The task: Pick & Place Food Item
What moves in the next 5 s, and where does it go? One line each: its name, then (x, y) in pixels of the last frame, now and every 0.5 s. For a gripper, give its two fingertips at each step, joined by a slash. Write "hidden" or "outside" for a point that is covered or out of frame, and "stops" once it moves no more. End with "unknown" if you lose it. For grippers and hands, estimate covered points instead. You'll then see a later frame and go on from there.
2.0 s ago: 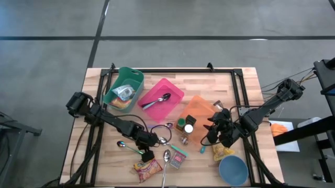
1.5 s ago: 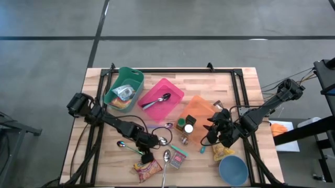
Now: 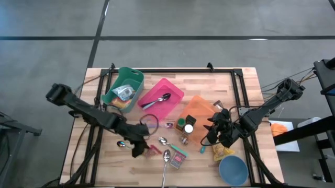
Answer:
red snack bag: (147, 150) (139, 120) (130, 91) (127, 78) hidden hidden hidden hidden hidden hidden (125, 78)
robot's left gripper: (148, 147)/(148, 147) (139, 116)/(139, 116) (126, 84)/(126, 84) (125, 74)/(125, 74) (123, 71)/(123, 71) (128, 76)/(128, 76) (126, 76)/(126, 76) (123, 76)/(125, 78) (120, 74)/(126, 78) (132, 89)/(137, 95) (137, 119)/(137, 128)
robot's right gripper: (204, 125)/(207, 120) (204, 126)/(207, 120) (203, 126)/(207, 120) (202, 119)/(206, 112) (202, 118)/(206, 111) (203, 121)/(206, 114) (203, 123)/(206, 116) (203, 123)/(206, 116) (203, 123)/(206, 116) stops

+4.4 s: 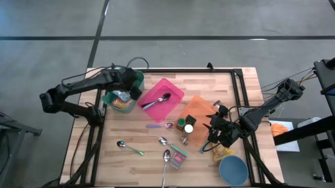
robot's left gripper: (130, 84)/(136, 90) (138, 114)/(138, 122) (130, 129)/(136, 134) (126, 139)/(134, 140) (125, 153)/(133, 150) (126, 152)/(133, 149) (126, 152)/(134, 148) (124, 156)/(132, 153) (124, 155)/(131, 152) (127, 152)/(127, 152) (132, 149)/(132, 149)
robot's right gripper: (203, 124)/(206, 117) (202, 124)/(205, 117) (197, 126)/(200, 120) (195, 127)/(199, 121) (194, 132)/(197, 126) stops

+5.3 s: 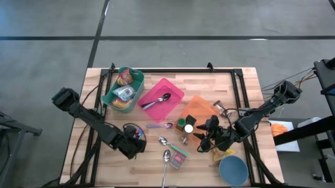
iridescent metal spoon: (137, 144) (150, 114) (154, 103) (153, 103) stops
robot's left gripper: (138, 142)/(138, 142) (152, 109)/(152, 109) (153, 98)/(153, 98) (154, 101)/(154, 101) (155, 99)/(155, 99) (155, 101)/(155, 102) (154, 102)/(154, 102) (154, 102)/(155, 102) (154, 101)/(155, 104) (155, 102)/(156, 107) (156, 124)/(154, 129)
robot's right gripper: (193, 134)/(196, 128) (193, 129)/(196, 123) (193, 118)/(197, 112) (189, 111)/(193, 104) (188, 111)/(193, 105) (189, 111)/(193, 105) (189, 111)/(193, 105) (189, 111)/(193, 105) (189, 111)/(193, 105) (189, 112)/(193, 105) (188, 115)/(192, 108)

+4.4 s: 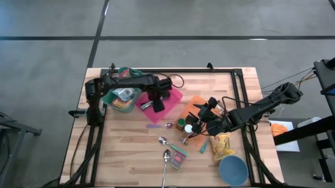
purple-handled spoon: (160, 126) (160, 126) (160, 126) (160, 126) (159, 126) (158, 127) (157, 128) (156, 130) (156, 131) (156, 132) (155, 133)
robot's left gripper: (155, 100)/(157, 104) (157, 123)/(156, 128) (152, 122)/(152, 125) (159, 123)/(158, 125) (157, 124)/(156, 127) (154, 126)/(154, 128) (151, 131)/(151, 133) (153, 128)/(152, 134) (152, 130)/(152, 135) (152, 133)/(152, 133) (151, 136)/(151, 136)

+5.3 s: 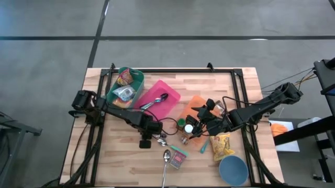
purple-handled spoon: (153, 135) (153, 136) (152, 137) (152, 137) (152, 137) (151, 137) (151, 138) (151, 138) (150, 139) (149, 139) (144, 142)
pink plastic tray: (157, 101) (157, 102) (157, 102) (157, 101) (157, 101) (157, 102) (157, 102) (157, 102) (157, 103) (157, 103) (158, 109)
robot's left gripper: (149, 135)/(149, 138) (153, 131)/(153, 136) (157, 133)/(156, 139) (157, 132)/(157, 138) (155, 135)/(154, 139) (154, 138)/(154, 138) (153, 139)/(153, 140) (152, 137)/(151, 141) (151, 139)/(151, 140) (149, 141)/(149, 141) (146, 142)/(146, 142)

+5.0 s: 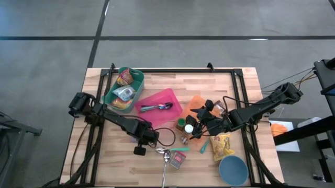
purple-handled spoon: (144, 142) (143, 144) (143, 145) (142, 145) (142, 145) (142, 146) (146, 130) (151, 111) stops
robot's left gripper: (146, 142)/(146, 142) (145, 144)/(145, 146) (145, 144)/(144, 147) (145, 145)/(145, 145) (145, 146)/(145, 146) (146, 147)/(146, 147) (149, 137)/(149, 137) (157, 109)/(157, 109) (155, 103)/(155, 103) (154, 105)/(154, 105) (152, 108)/(152, 108)

